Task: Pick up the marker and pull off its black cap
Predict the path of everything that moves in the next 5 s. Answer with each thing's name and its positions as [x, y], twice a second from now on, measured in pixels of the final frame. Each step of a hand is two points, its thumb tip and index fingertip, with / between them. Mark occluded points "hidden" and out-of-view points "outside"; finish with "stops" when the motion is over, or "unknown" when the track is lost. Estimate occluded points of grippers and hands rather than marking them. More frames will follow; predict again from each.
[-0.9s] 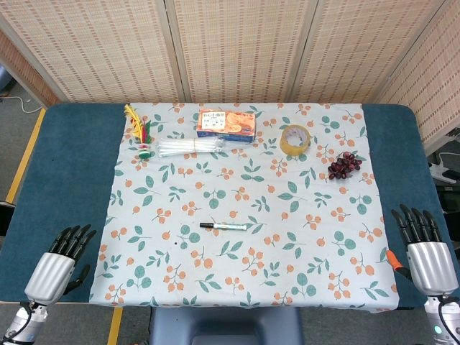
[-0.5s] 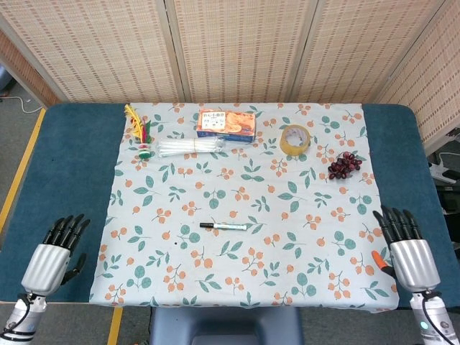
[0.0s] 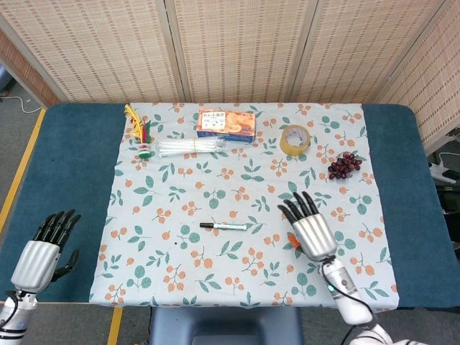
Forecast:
white and green marker: [226, 226] [226, 226] [226, 227] [225, 228] [224, 226] [228, 224] [251, 215] [243, 213] [224, 219] [212, 221] [208, 220]
black marker cap: [206, 225] [206, 225] [206, 225] [205, 229] [205, 227] [210, 224] [231, 212] [227, 205] [207, 213] [194, 216] [190, 214]
left robot hand: [77, 250]/[80, 215] [76, 252]/[79, 216] [75, 251]/[78, 215] [74, 251]/[77, 215] [73, 251]/[76, 215] [78, 252]/[81, 216] [123, 247]/[131, 219] [157, 229]/[164, 203] [174, 220]/[180, 197] [183, 218]/[188, 199] [187, 221]/[192, 206]
right robot hand: [290, 235]/[279, 206] [246, 235]/[236, 213] [236, 234]/[228, 216] [230, 232]/[223, 217] [228, 230]/[222, 216] [235, 228]/[231, 217] [257, 220]/[255, 211] [247, 218]/[247, 210] [228, 224]/[227, 216] [217, 226]/[215, 218] [212, 225]/[211, 217]

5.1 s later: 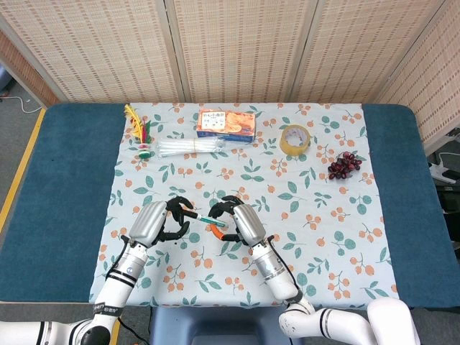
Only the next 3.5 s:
white and green marker: [208, 220] [206, 221] [205, 222] [205, 222] [218, 220] [234, 219] [242, 228] [245, 228]
black marker cap: [190, 214] [189, 216] [188, 217] [188, 214] [181, 210] [174, 220] [189, 227] [197, 227]
left robot hand: [188, 222]/[193, 208] [189, 222]/[192, 213] [190, 221]/[192, 214] [189, 219]/[192, 212] [182, 215]/[185, 208] [175, 224]/[177, 217] [180, 233]/[185, 207] [177, 237]/[182, 200]
right robot hand: [211, 225]/[210, 217] [210, 226]/[209, 218] [208, 228]/[207, 219] [208, 228]/[207, 219] [221, 225]/[220, 216] [239, 224]/[236, 215] [250, 229]/[238, 205] [278, 228]/[265, 193]

